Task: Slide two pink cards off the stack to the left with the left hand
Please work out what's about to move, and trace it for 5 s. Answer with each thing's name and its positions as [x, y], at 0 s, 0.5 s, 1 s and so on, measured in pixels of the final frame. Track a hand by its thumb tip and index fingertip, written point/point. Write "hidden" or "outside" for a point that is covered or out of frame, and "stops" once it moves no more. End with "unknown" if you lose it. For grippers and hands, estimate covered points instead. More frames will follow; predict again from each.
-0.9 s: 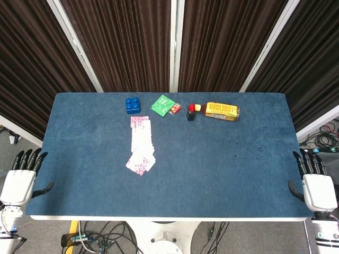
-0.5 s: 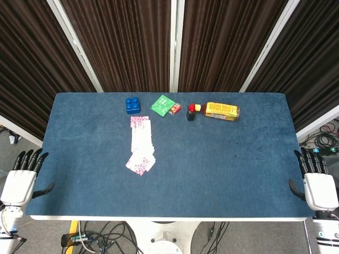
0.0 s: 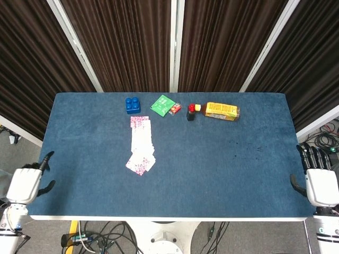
pink patterned card: [137, 165] [137, 165] [137, 165] [137, 165] [133, 164] [120, 159] [109, 154] [105, 152] stops
left robot hand: [55, 181]/[53, 152] [89, 191]/[101, 171] [118, 185]/[129, 167] [125, 180]/[138, 163] [124, 178]/[135, 162] [113, 173]/[123, 157] [104, 167]/[112, 151] [106, 165]/[114, 147] [123, 178]/[135, 160] [126, 176]/[136, 159] [121, 180]/[131, 165]
right robot hand: [292, 175]/[297, 146] [288, 173]/[292, 144] [291, 173]/[297, 144] [293, 172]/[299, 144] [294, 172]/[300, 143] [294, 172]/[300, 143] [293, 172]/[299, 143] [293, 171]/[299, 143] [295, 170]/[301, 142] [296, 170]/[303, 142] [297, 171]/[304, 143]

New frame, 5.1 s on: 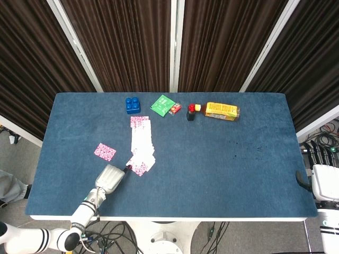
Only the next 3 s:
pink patterned card: [137, 166] [137, 166] [137, 166] [133, 168] [120, 173] [111, 176] [111, 176]
left robot hand: [120, 181]/[130, 167] [120, 179]/[131, 162] [127, 178]/[137, 163] [122, 182]/[132, 167] [109, 185]/[119, 170] [98, 181]/[104, 162] [92, 167]/[88, 140]
right robot hand: [298, 171]/[304, 143] [297, 171]/[304, 143] [299, 171]/[306, 143] [299, 171]/[306, 143] [294, 171]/[300, 143] [291, 171]/[297, 142] [290, 171]/[296, 142]

